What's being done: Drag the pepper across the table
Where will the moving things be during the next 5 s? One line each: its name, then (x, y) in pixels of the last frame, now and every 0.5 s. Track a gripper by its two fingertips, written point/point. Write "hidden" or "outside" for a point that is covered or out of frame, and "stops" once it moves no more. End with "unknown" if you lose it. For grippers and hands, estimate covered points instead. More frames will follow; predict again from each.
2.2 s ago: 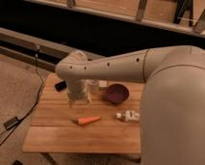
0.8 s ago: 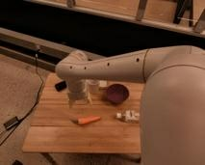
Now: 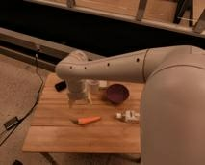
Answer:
robot's right gripper: (72, 109)/(92, 107) (72, 109)/(92, 107) (65, 110)/(84, 109) (65, 117)/(82, 107) (79, 116)/(91, 103) (75, 119)/(85, 105) (74, 123)/(82, 108) (72, 126)/(81, 111) (72, 130)/(80, 114) (72, 130)/(80, 115) (75, 124)/(78, 118)

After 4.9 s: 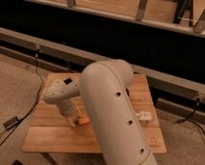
orange toy carrot: (86, 120) (86, 120) (87, 120) (88, 120) (89, 120) (89, 126) (86, 135) (80, 146) (76, 156) (77, 163) (80, 163)
robot's right gripper: (75, 125)/(79, 118) (76, 122)/(77, 120) (77, 122)/(79, 120) (77, 122)/(78, 119) (77, 123)/(78, 121) (76, 130)/(77, 127) (72, 140)/(73, 137) (66, 152)/(67, 149) outside/(61, 162) outside outside/(57, 163)

